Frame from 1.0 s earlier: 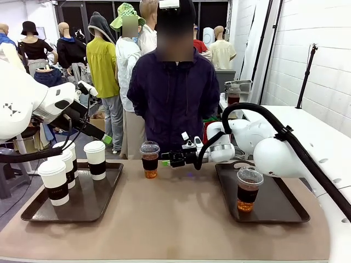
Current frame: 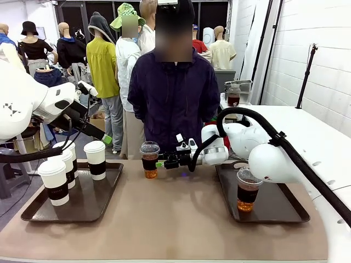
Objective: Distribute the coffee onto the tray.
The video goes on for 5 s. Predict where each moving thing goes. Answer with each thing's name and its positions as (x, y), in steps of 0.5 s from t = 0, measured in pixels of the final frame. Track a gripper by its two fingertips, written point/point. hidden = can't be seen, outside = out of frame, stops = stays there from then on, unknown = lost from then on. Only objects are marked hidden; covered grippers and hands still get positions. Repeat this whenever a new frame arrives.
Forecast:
clear plastic cup of amber drink with black sleeve: (150, 159) (150, 159) (150, 159) (150, 160) (149, 161) (149, 154) (157, 144) (170, 146) (176, 148) (182, 148) (197, 146)
robot's right gripper: (156, 159)/(156, 165) (153, 159)/(153, 166) (150, 160)/(151, 166) (148, 160)/(149, 166) (147, 161)/(147, 166) (147, 155)/(148, 159) (154, 146)/(156, 149) (170, 148)/(172, 152) (173, 150)/(174, 154) (180, 150)/(181, 153) (194, 147)/(195, 151)

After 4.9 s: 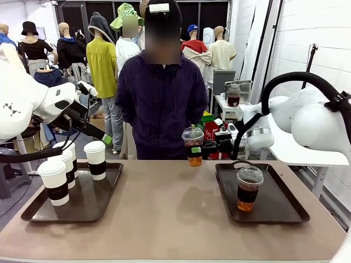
clear plastic cup of amber drink with black sleeve: (194, 146) (210, 145) (220, 151) (229, 154) (234, 158) (235, 161) (236, 163) stops
robot's right gripper: (191, 148)/(192, 151) (207, 147)/(207, 150) (217, 152)/(217, 156) (226, 155)/(226, 159) (231, 159)/(231, 164) (232, 161)/(231, 167) (232, 163)/(232, 168) (233, 165)/(232, 169) (233, 164)/(233, 170) (235, 163)/(234, 170) (239, 164)/(238, 170)

